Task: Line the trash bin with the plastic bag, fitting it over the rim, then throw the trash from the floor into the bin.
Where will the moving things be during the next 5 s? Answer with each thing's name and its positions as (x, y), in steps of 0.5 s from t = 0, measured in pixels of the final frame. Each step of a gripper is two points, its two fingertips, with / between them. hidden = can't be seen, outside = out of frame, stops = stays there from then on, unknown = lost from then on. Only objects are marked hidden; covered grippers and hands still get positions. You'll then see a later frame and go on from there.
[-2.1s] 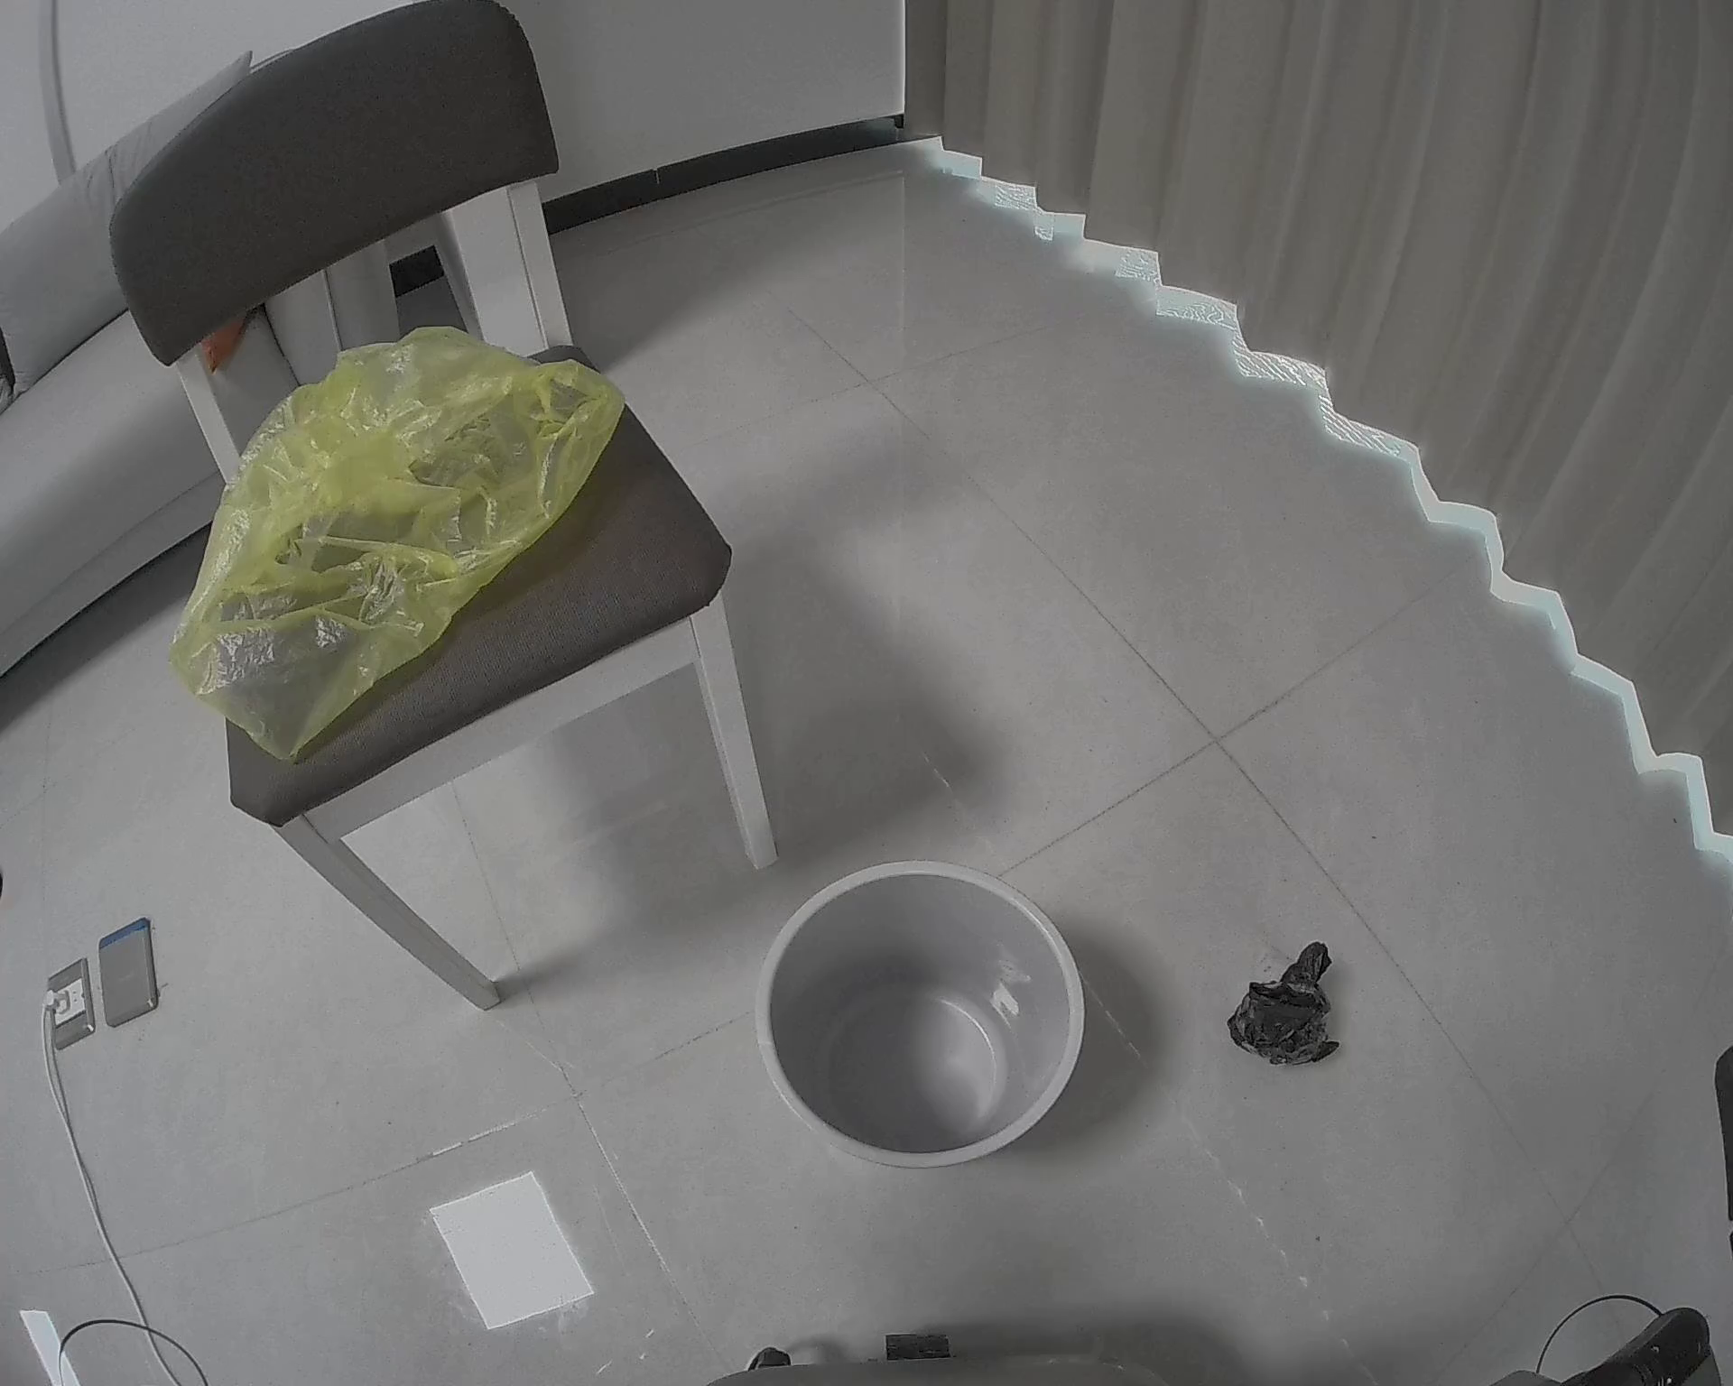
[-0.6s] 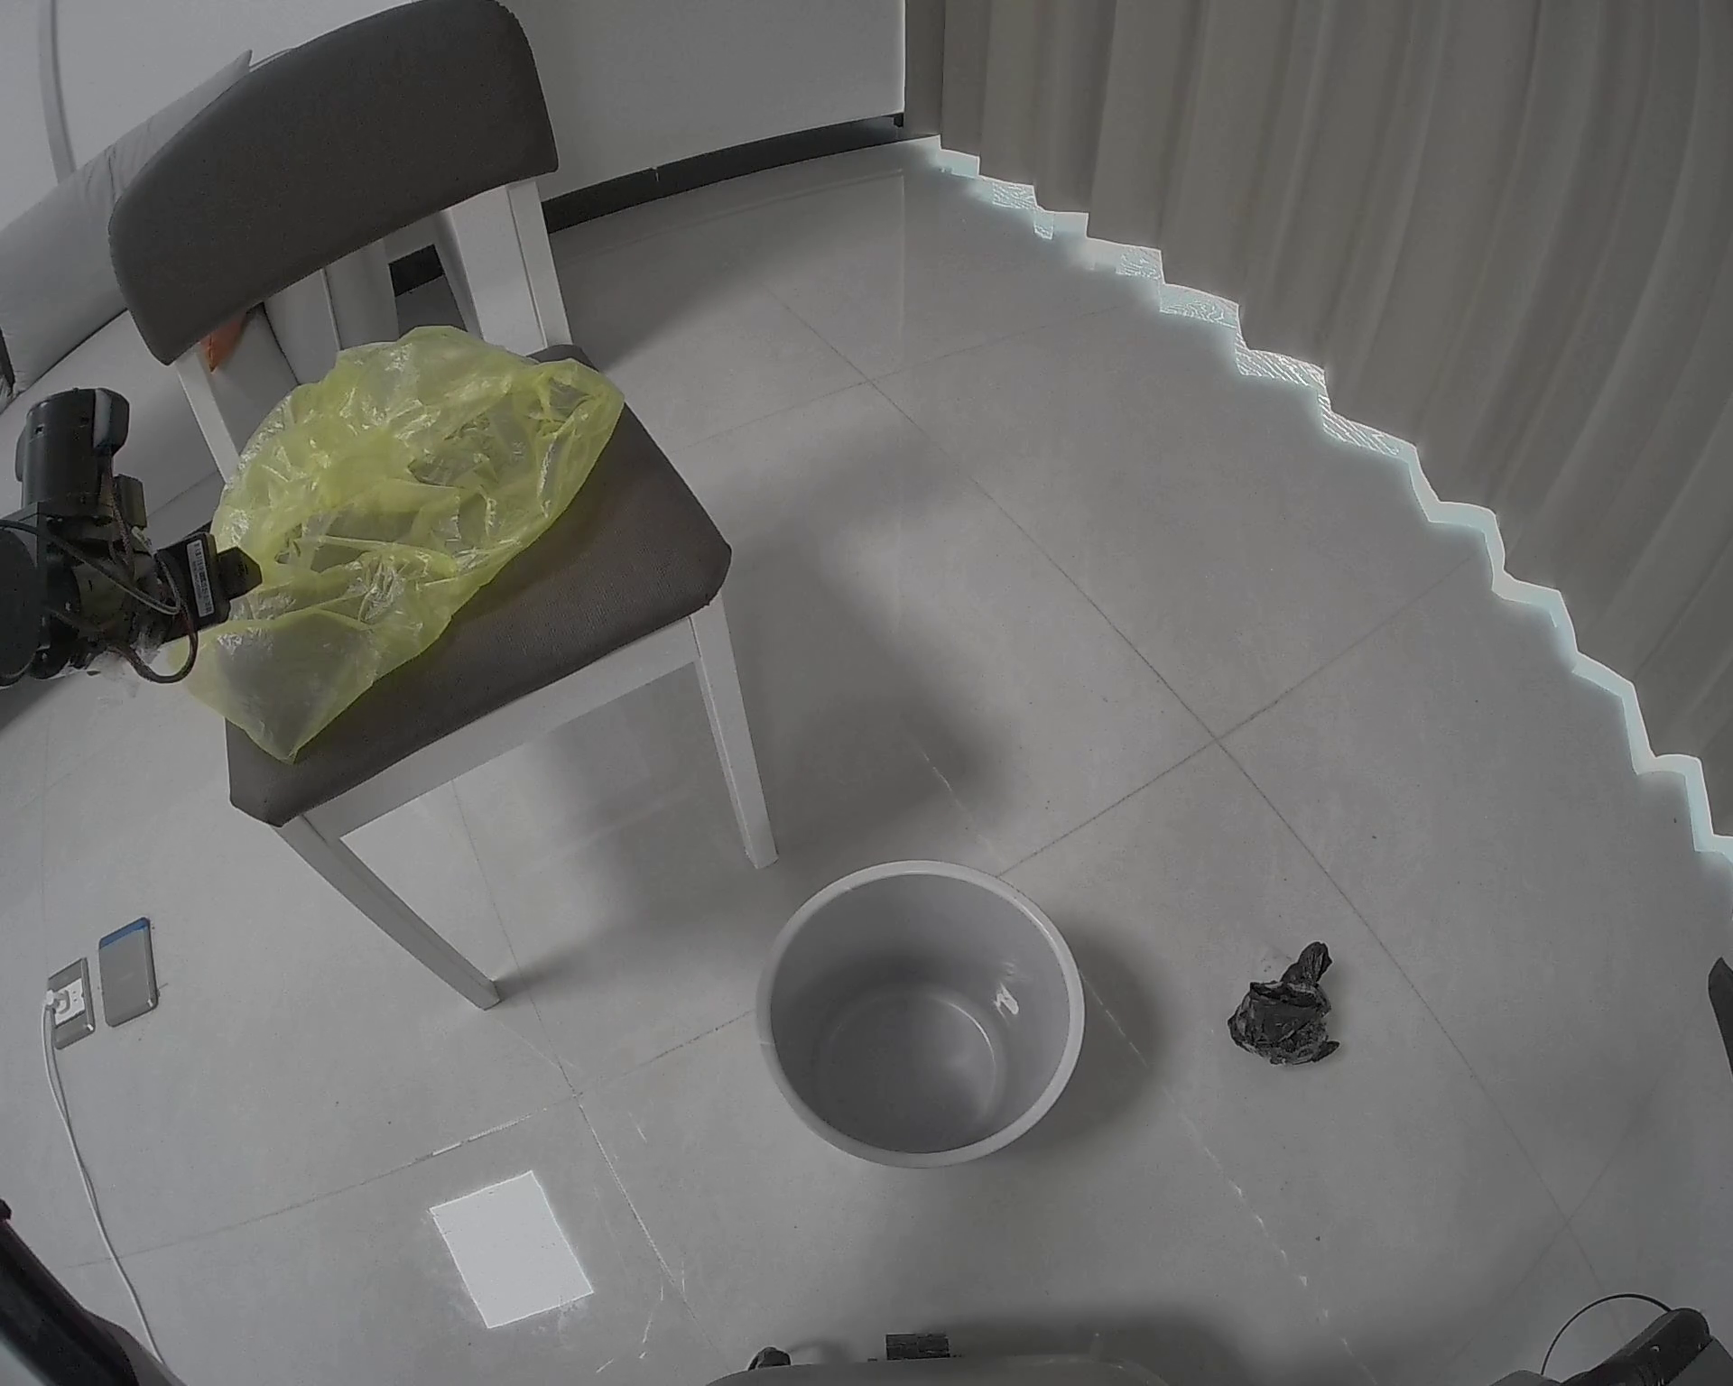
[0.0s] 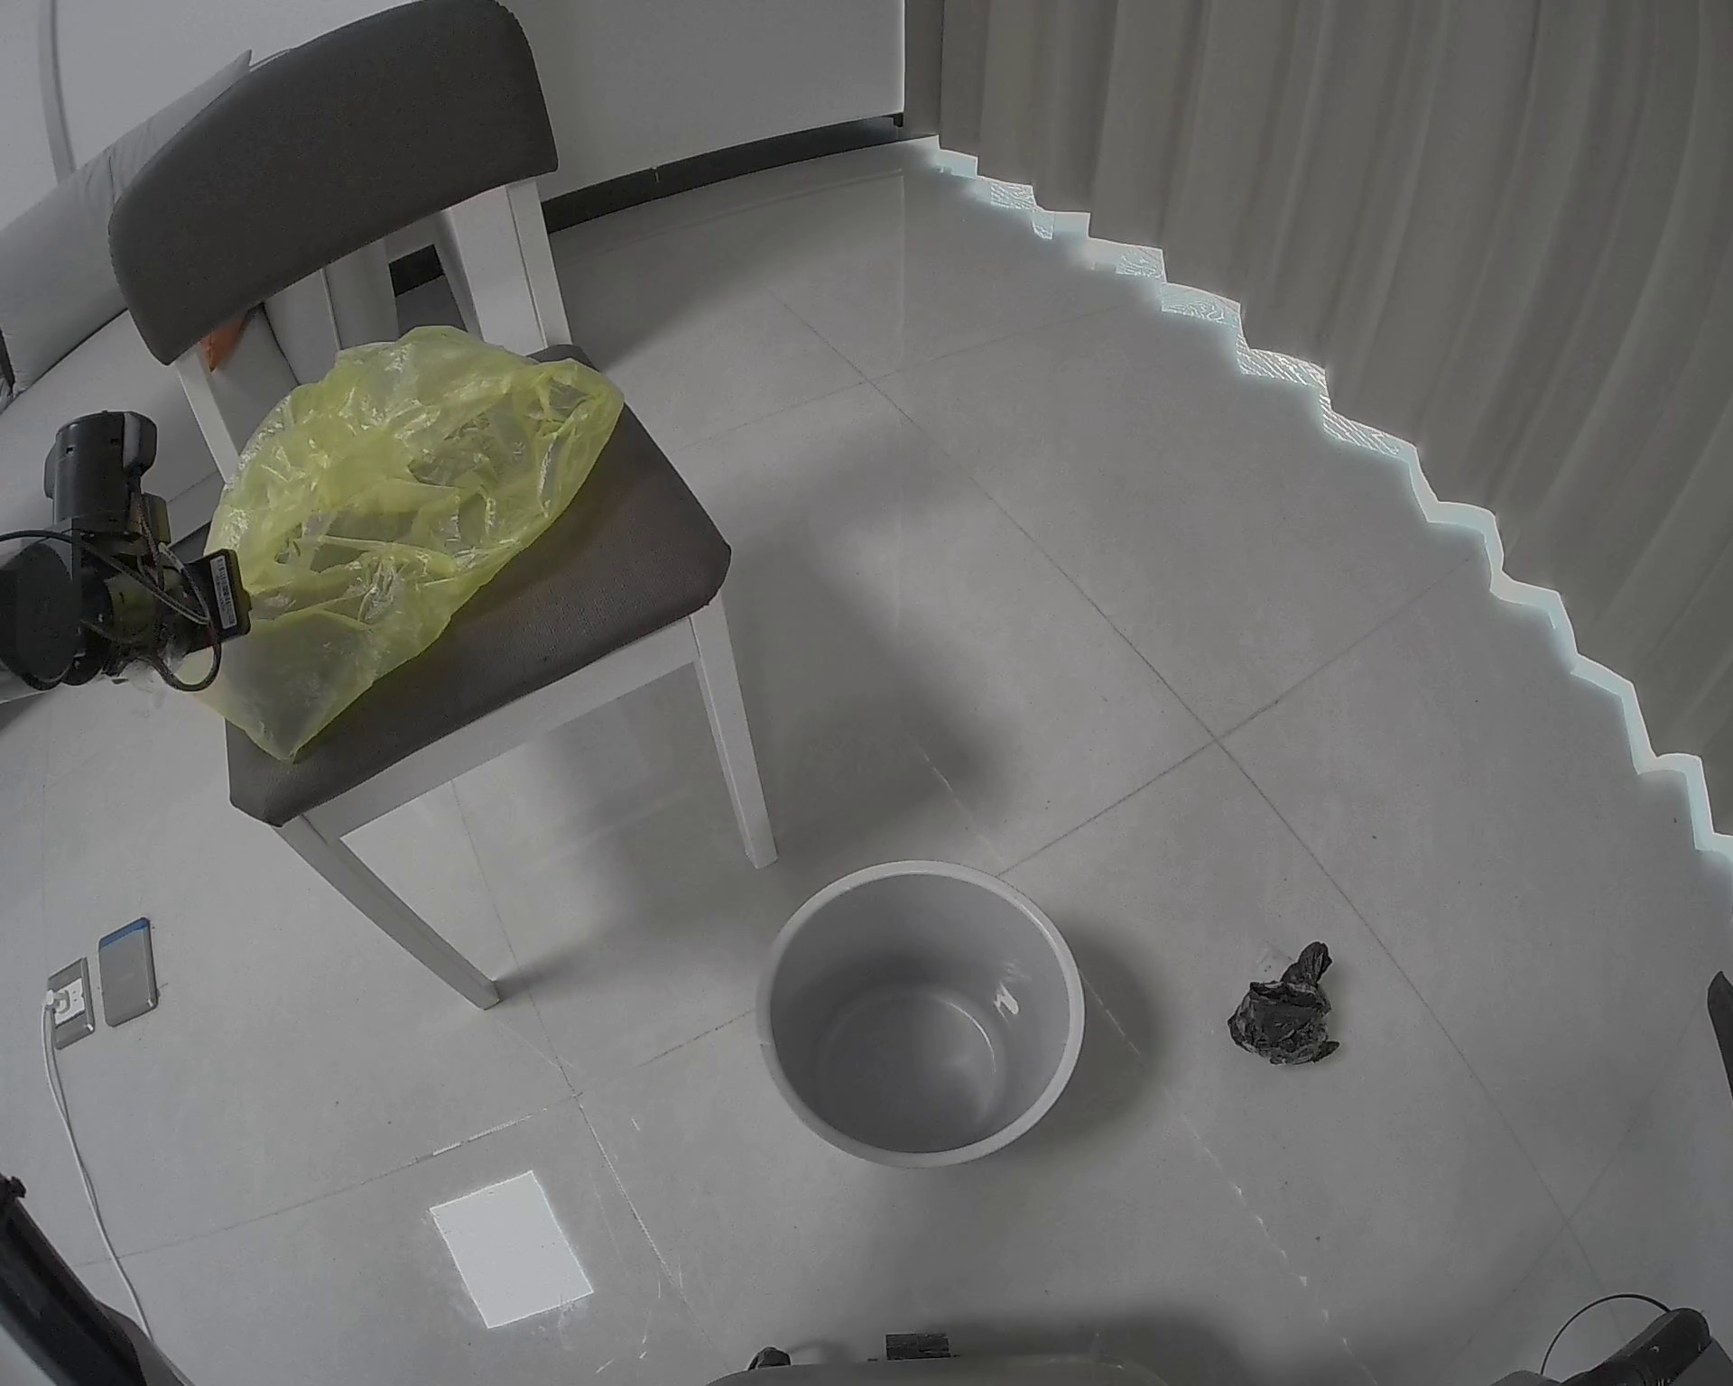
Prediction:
yellow plastic bag: (385, 525) (407, 518) (423, 533) (435, 740) (482, 853) (455, 790) (533, 820) (539, 823) (558, 739) (531, 804) (531, 828)
robot's left gripper: (195, 633)/(248, 614) (238, 588)/(244, 586) (297, 525)/(303, 530) (192, 576)/(196, 588) (214, 672)/(217, 688) (176, 690)/(178, 709) (224, 669)/(224, 689) (260, 648)/(261, 668) (265, 639)/(266, 659) (263, 644)/(263, 665) (266, 608)/(267, 628)
robot's right gripper: (1719, 975)/outside outside (1725, 758)/outside (1534, 738)/(1608, 669) (1325, 653)/(1427, 598) (1138, 622)/(1257, 583) (935, 691)/(1084, 636) (902, 862)/(1052, 765) (1071, 561)/(1190, 533) (806, 656)/(952, 619) (868, 787)/(1004, 713)

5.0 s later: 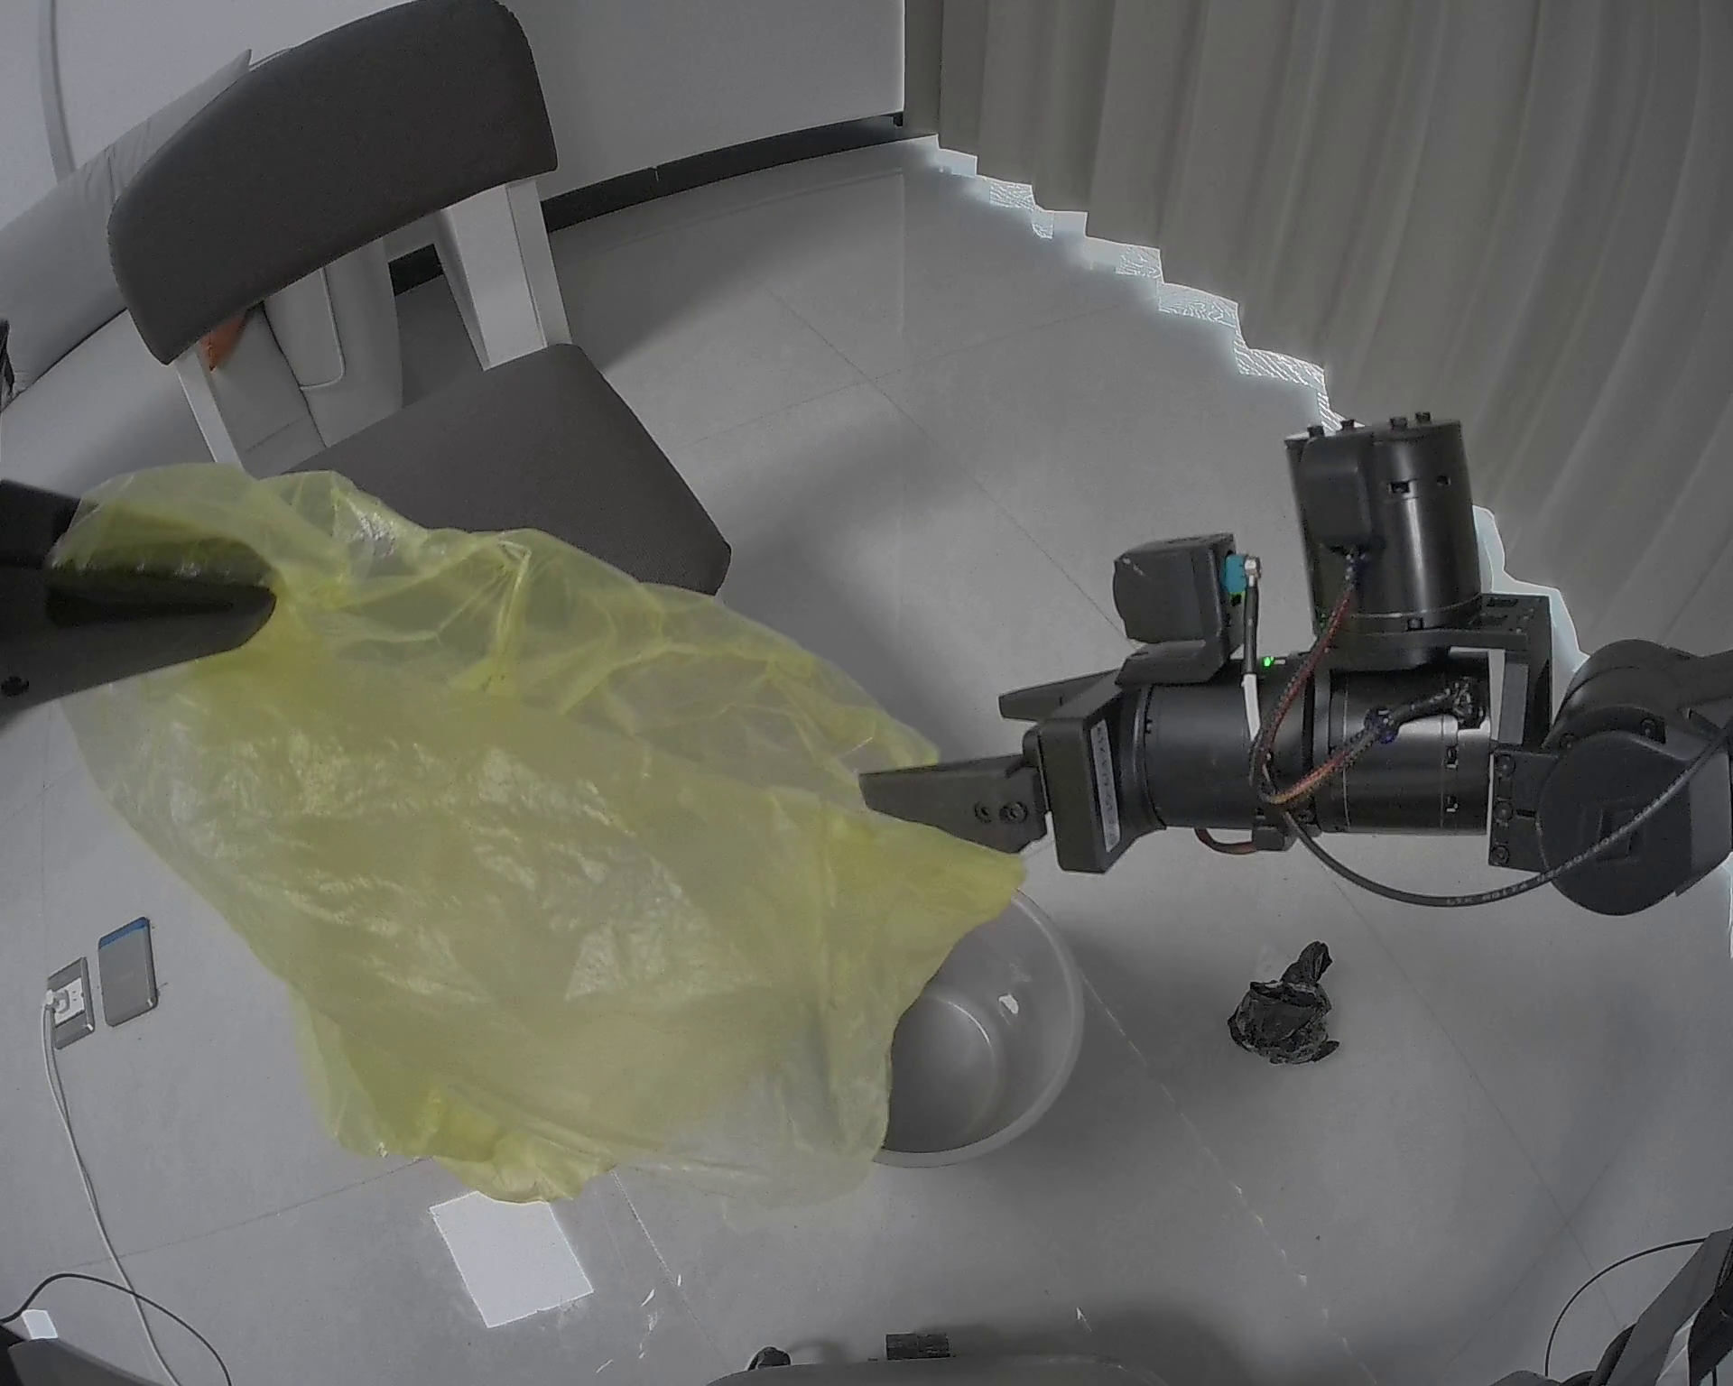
yellow plastic bag: (531, 828) (528, 823) (537, 828) (545, 833) (553, 836) (570, 787) (705, 678) (835, 769) (885, 871) (907, 929) (918, 966)
robot's left gripper: (266, 608)/(267, 628) (262, 600)/(263, 621) (261, 586)/(262, 606) (258, 604)/(260, 625) (239, 600)/(240, 620) (247, 542)/(248, 562) (467, 287)/(476, 292) (566, 683)/(574, 687) (694, 796)/(702, 798) (758, 922)/(765, 924) (724, 962)/(730, 964)
robot's right gripper: (868, 787)/(1004, 713) (809, 823)/(951, 738) (817, 844)/(957, 755) (891, 882)/(1022, 775) (953, 902)/(1057, 798) (995, 833)/(1001, 828) (1060, 767)/(1068, 764) (1134, 822)/(1141, 819) (1142, 894)/(1149, 891) (1134, 927)/(1140, 925) (1135, 918)/(1140, 916)

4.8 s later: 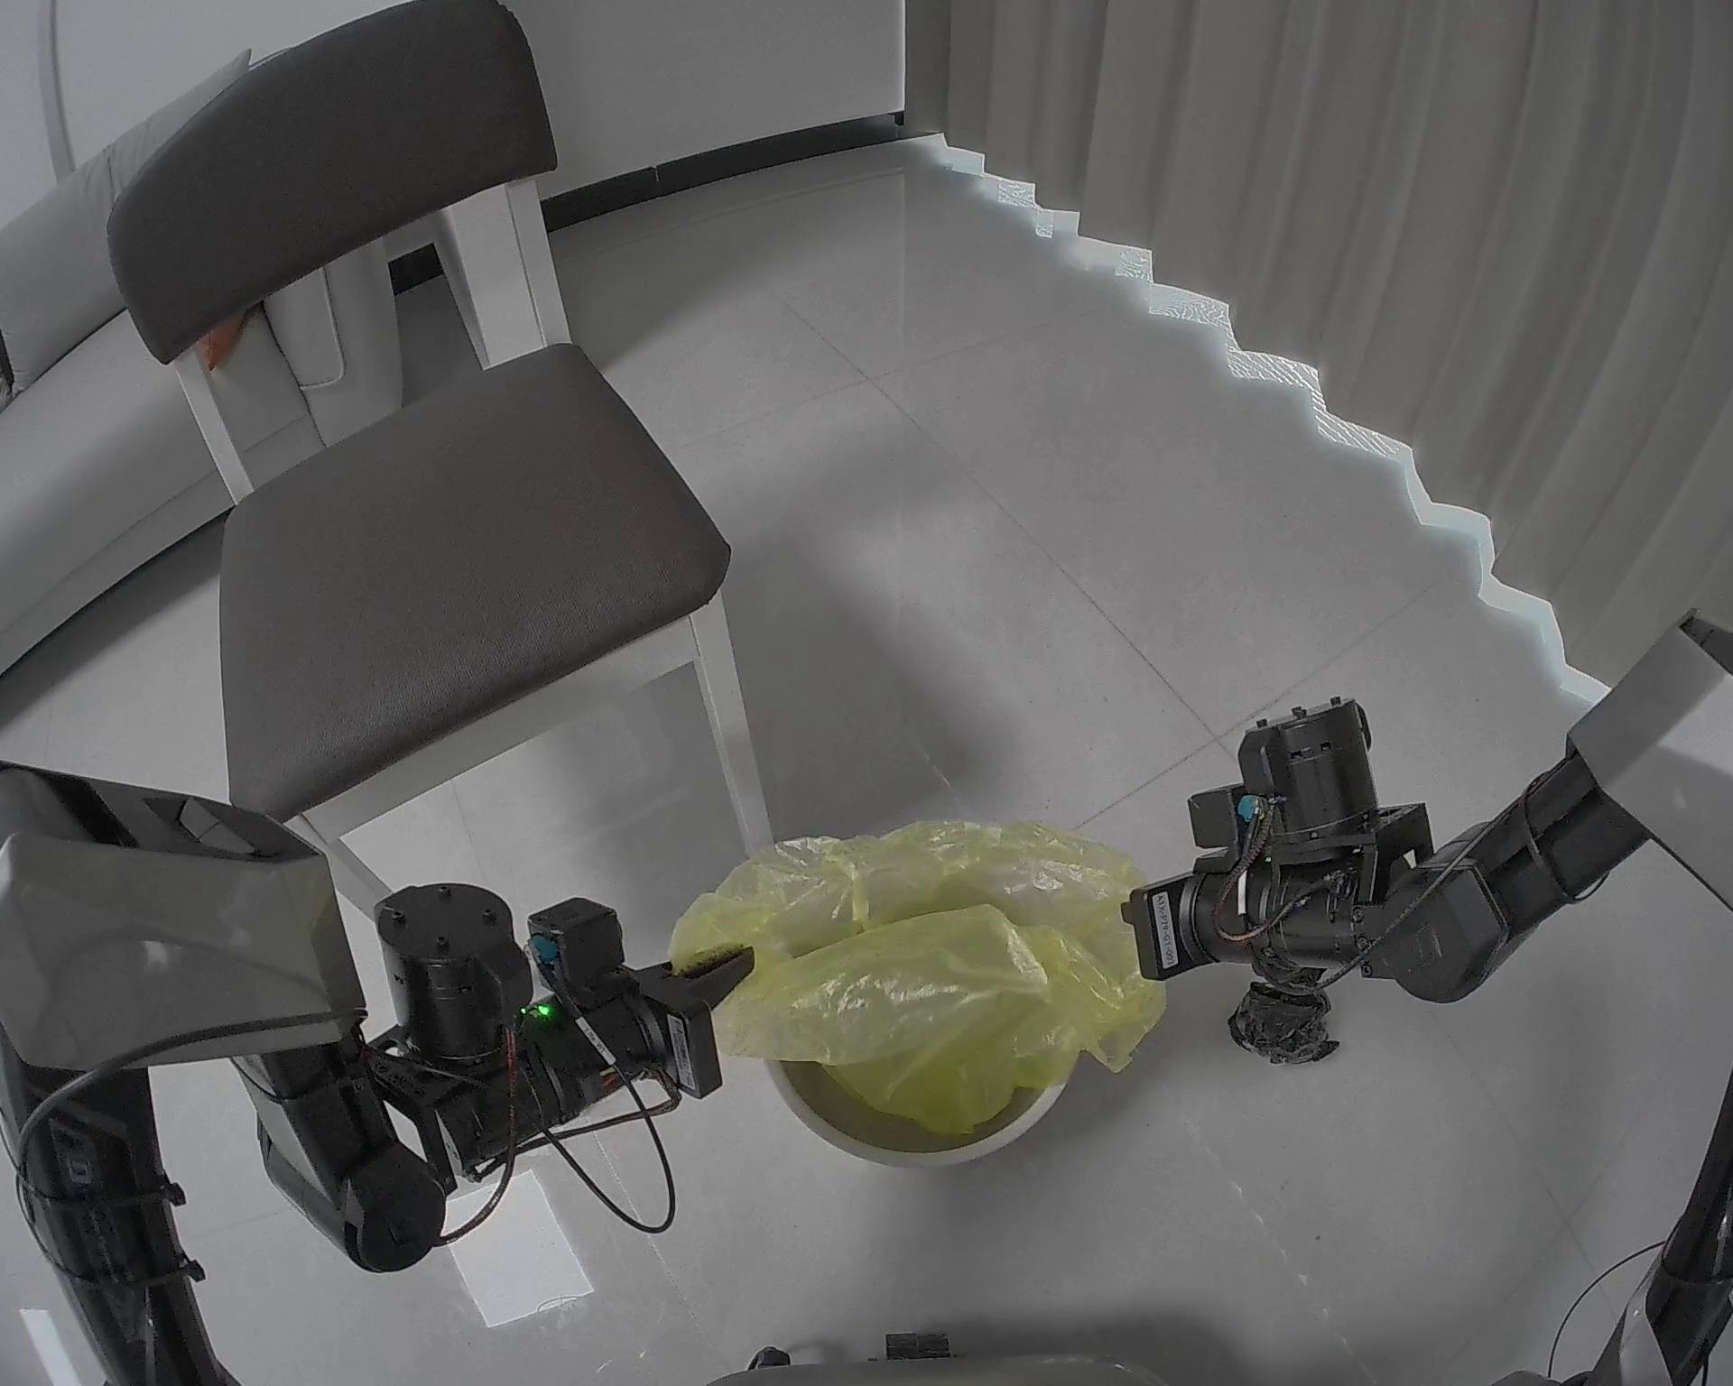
yellow plastic bag: (921, 964) (915, 969) (904, 945) (908, 1001) (906, 1022) (899, 1021) (900, 1021) stops
robot's left gripper: (747, 964)/(753, 967) (740, 931)/(746, 933) (738, 929)/(743, 931) (721, 1024)/(727, 1025) (716, 1007)/(721, 1009) (701, 1012)/(735, 1022) (644, 999)/(756, 1032) (633, 951)/(748, 984) (670, 895)/(791, 937) (690, 866)/(806, 936) (723, 852)/(824, 942)
robot's right gripper: (1129, 912)/(1134, 911) (1120, 907)/(1125, 905) (1086, 894)/(1092, 893) (1121, 977)/(1125, 976) (1113, 968)/(1196, 932) (1064, 964)/(1170, 904) (963, 1057)/(1070, 972) (892, 1150)/(990, 1059) (869, 1214)/(959, 1120) (864, 1196)/(959, 1101) (983, 972)/(1092, 907)

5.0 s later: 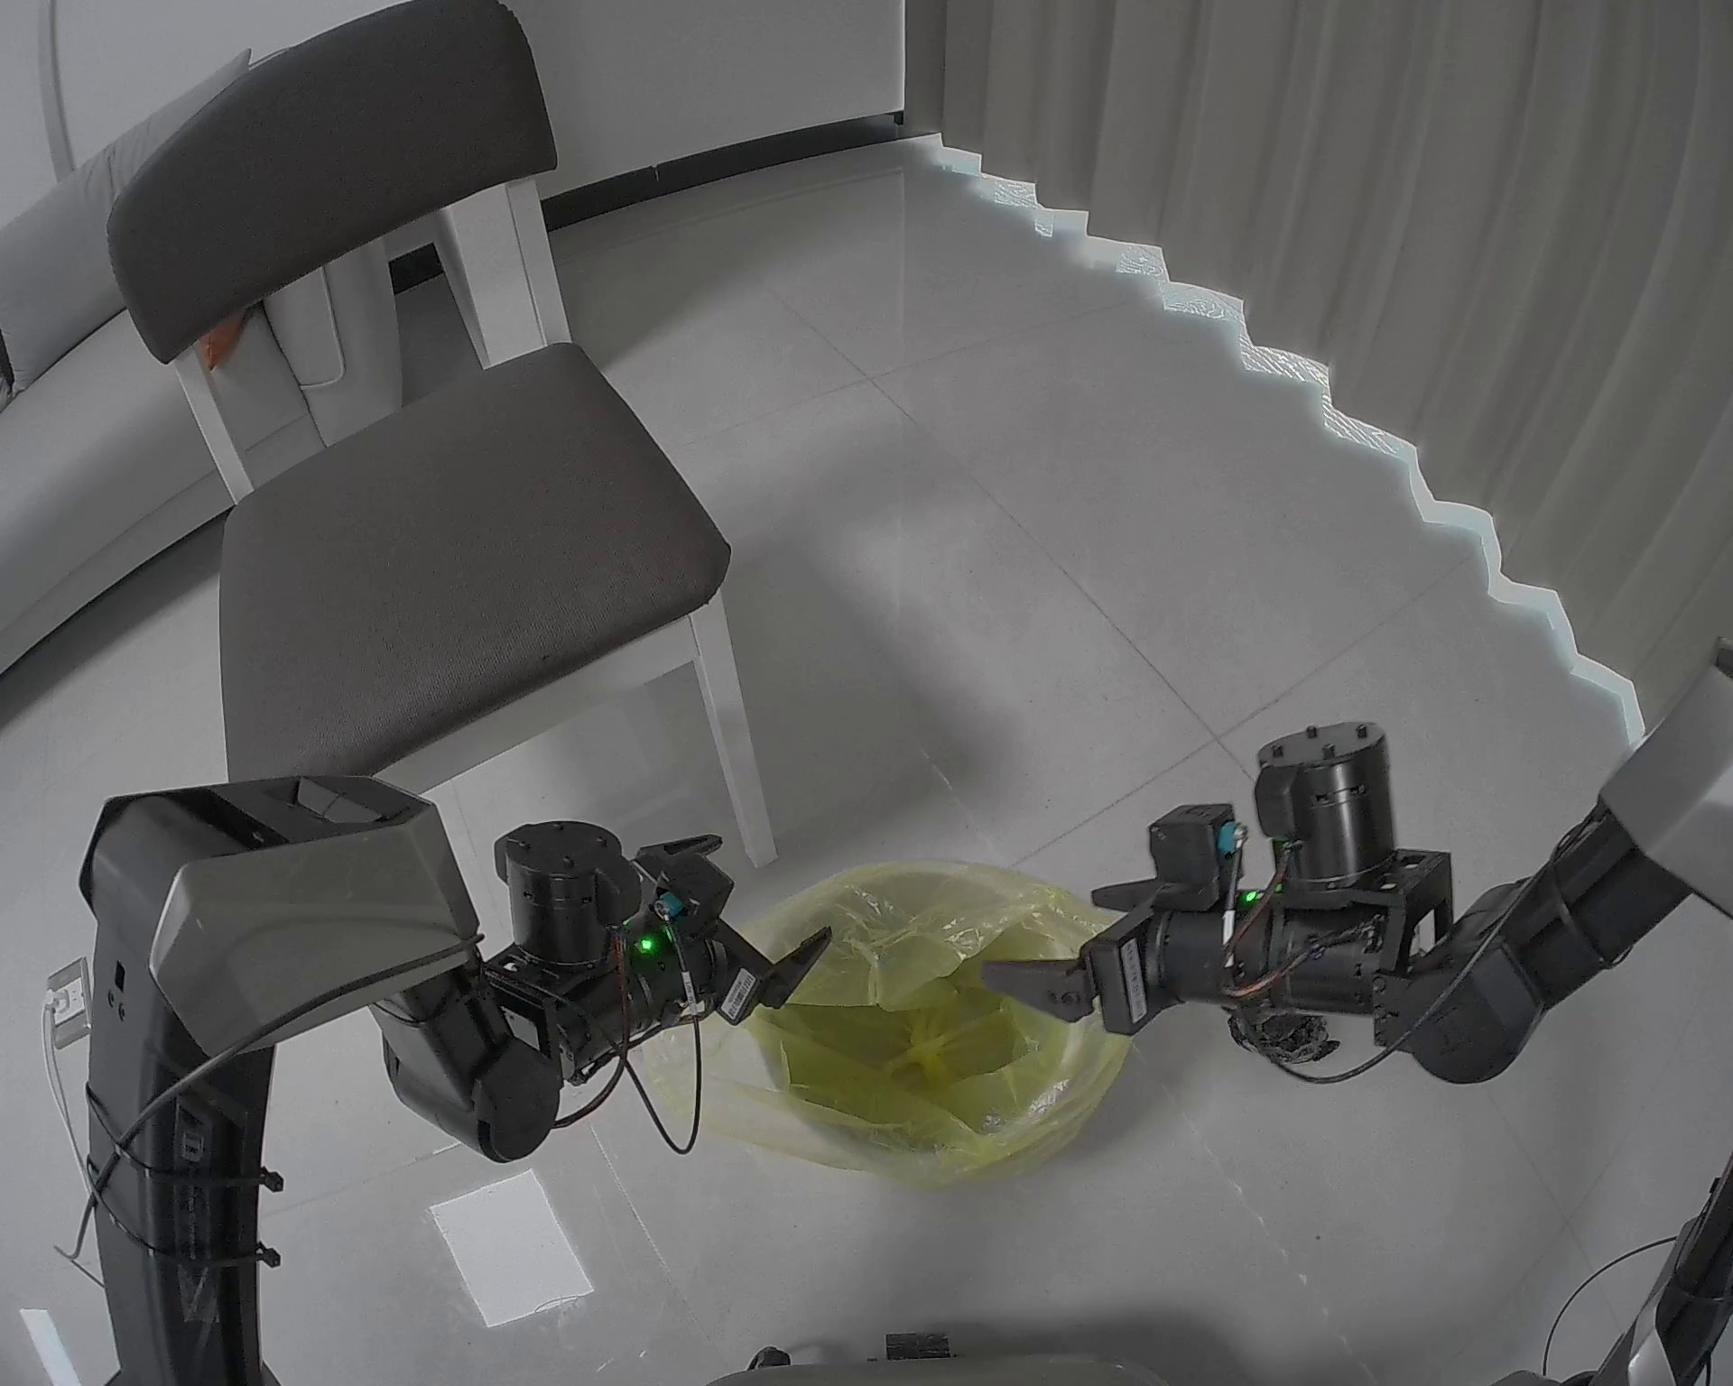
yellow plastic bag: (913, 1018) (918, 1015) (910, 996) (902, 977) (905, 983) (908, 988) stops
robot's left gripper: (723, 852)/(824, 942) (766, 865)/(858, 951) (809, 898)/(814, 902) (781, 813)/(786, 817) (820, 795)/(825, 798) (829, 838)/(835, 841) (827, 836)/(834, 839) (743, 787)/(849, 829) (662, 845)/(770, 889) (597, 938)/(704, 992) (637, 905)/(737, 957)
robot's right gripper: (983, 972)/(1092, 907) (1081, 906)/(1188, 851) (1117, 898)/(1224, 846) (1123, 889)/(1230, 837) (1135, 899)/(1241, 848) (1157, 907)/(1260, 861) (1193, 894)/(1292, 858) (1216, 883)/(1312, 851) (1241, 884)/(1336, 858) (1239, 880)/(1334, 851) (1234, 858)/(1329, 830)

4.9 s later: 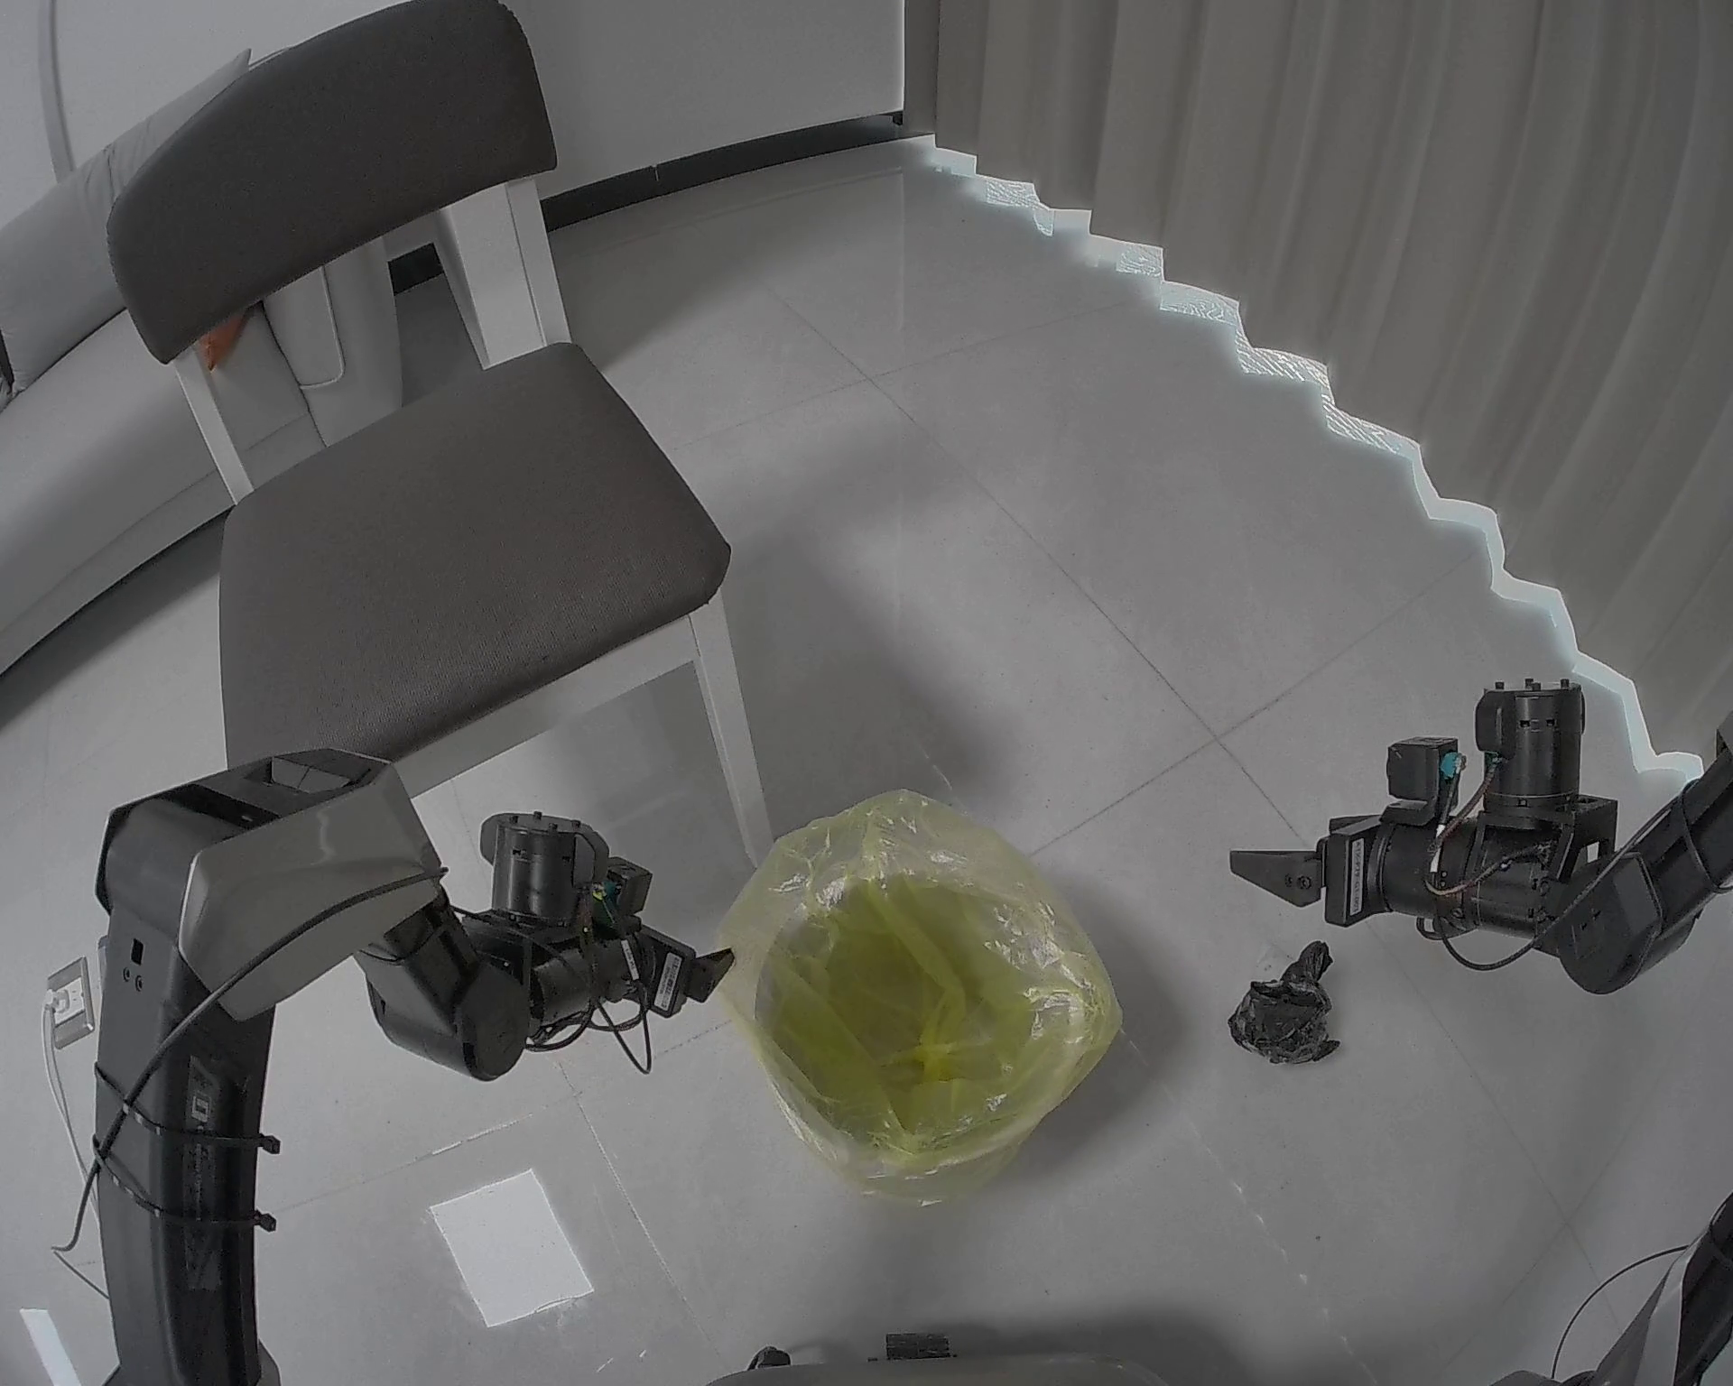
crumpled black plastic trash: (1283, 1012) (1283, 1012) (1283, 1012) (1283, 1012) (1283, 1012) (1283, 1015) (1283, 1021) (1284, 1031) (1285, 1036) (1281, 994) (1271, 916)
robot's left gripper: (628, 911)/(730, 963) (623, 897)/(727, 950) (550, 885)/(667, 940) (503, 902)/(626, 960) (510, 893)/(634, 951) (545, 887)/(669, 947) (561, 896)/(685, 956) (564, 898)/(688, 958) (562, 898)/(687, 958) (553, 891)/(681, 947) (558, 866)/(690, 919)
robot's right gripper: (1236, 860)/(1331, 832) (1229, 868)/(1322, 837) (1264, 938)/(1345, 896) (1258, 997)/(1331, 952) (1252, 990)/(1324, 942) (1279, 997)/(1345, 941) (1264, 1015)/(1328, 959) (1284, 1021)/(1311, 998) (1306, 1023)/(1309, 1021) (1334, 948)/(1337, 946) (1350, 859)/(1354, 856)

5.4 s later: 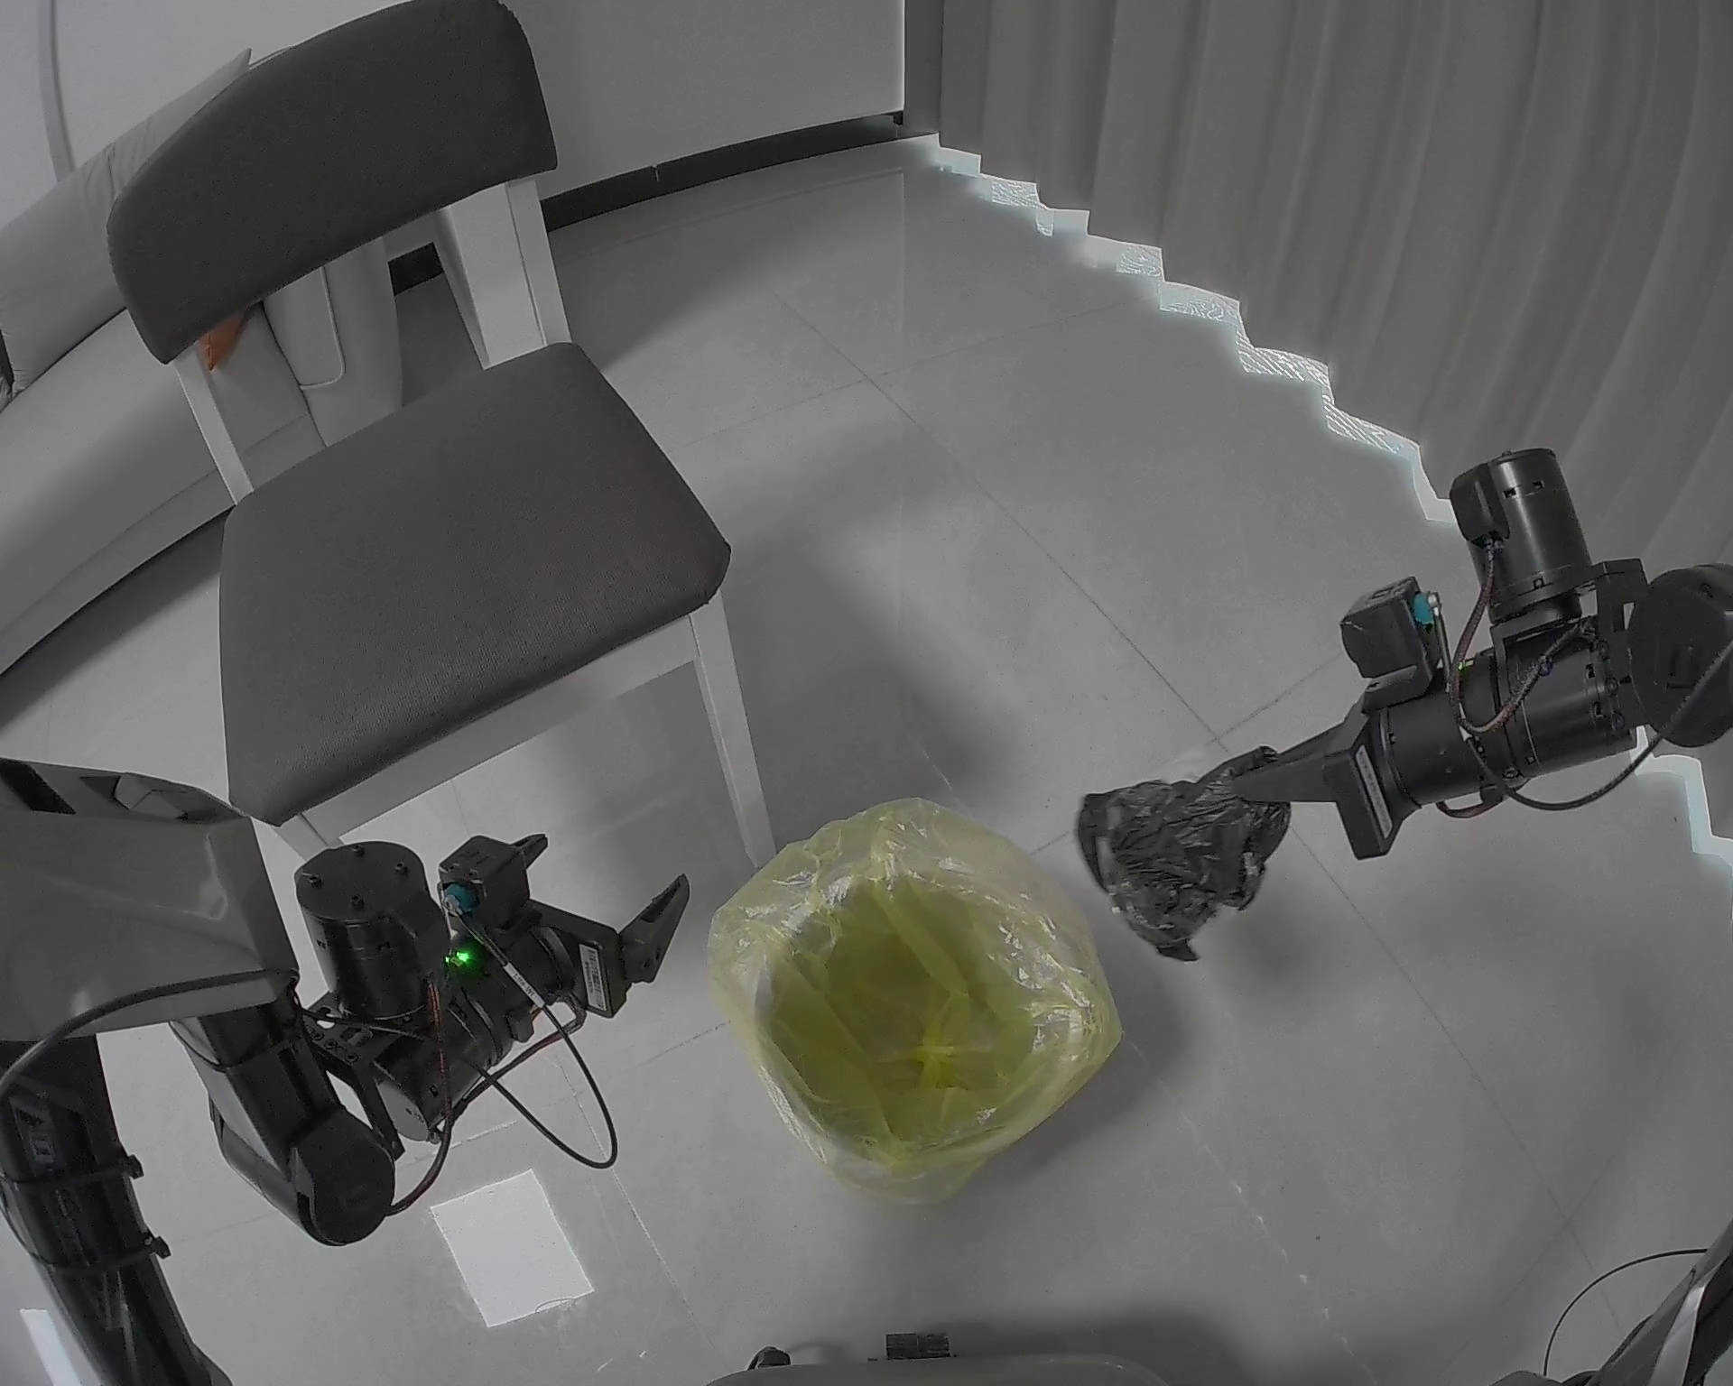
crumpled black plastic trash: (1178, 853) (1010, 931) (910, 988) (910, 1026) (906, 1054) (908, 1045) (931, 1037) (904, 1088) stops
robot's left gripper: (550, 851)/(684, 896) (549, 854)/(685, 895) (531, 860)/(668, 897) (528, 866)/(665, 901) (524, 877)/(661, 912) (521, 887)/(657, 919) (525, 897)/(660, 929) (526, 902)/(660, 935) (521, 905)/(656, 938) (497, 877)/(632, 906) (450, 880)/(585, 912)
robot's right gripper: (1246, 792)/(1250, 788) (1049, 848)/(1054, 841) (938, 933)/(943, 927) (935, 970)/(941, 965) (920, 1029)/(925, 1023) (942, 986)/(946, 981) (953, 992)/(958, 988) (912, 1039)/(990, 965) (958, 1003)/(1042, 932) (972, 979)/(1058, 906) (1080, 804)/(1190, 723)

